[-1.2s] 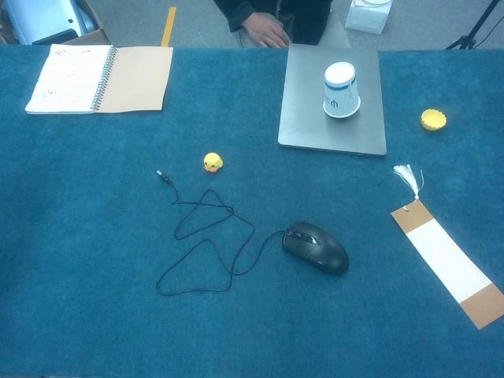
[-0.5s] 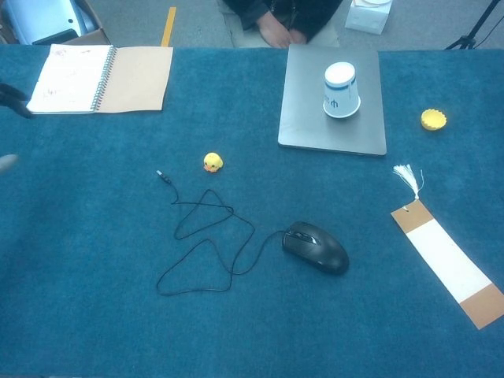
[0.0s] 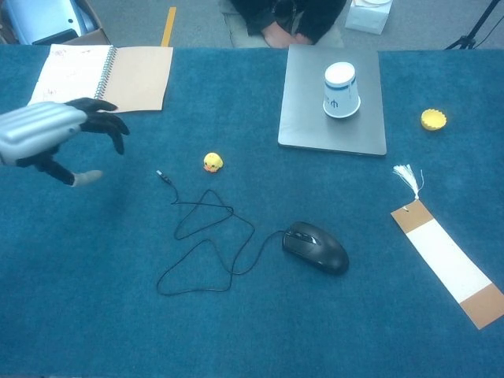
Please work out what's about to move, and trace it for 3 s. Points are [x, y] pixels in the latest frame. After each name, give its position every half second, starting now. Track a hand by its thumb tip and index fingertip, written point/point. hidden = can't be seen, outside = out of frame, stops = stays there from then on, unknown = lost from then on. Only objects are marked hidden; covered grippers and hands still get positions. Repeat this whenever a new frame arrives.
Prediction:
black USB plug of mouse cable: [164, 177] [164, 177] [164, 177] [164, 177] [164, 177] [163, 178] [159, 165]
five-fingered robot hand: [102, 174]/[121, 153] [139, 179]/[151, 166] [161, 179]/[174, 165] [162, 183]/[175, 169] [162, 184]/[170, 175] [163, 184]/[167, 178] [162, 169]/[162, 163]
human hand on the left: [293, 39]/[291, 49] [291, 41]/[288, 50] [290, 41]/[287, 50] [288, 42]/[286, 51] [285, 44]/[282, 52] [281, 44]/[277, 53] [281, 44]/[279, 52]
human hand on the right: [295, 39]/[296, 50] [295, 42]/[297, 51] [294, 42]/[296, 51] [292, 43]/[295, 52] [290, 44]/[292, 53] [285, 45]/[288, 54] [284, 45]/[286, 54]

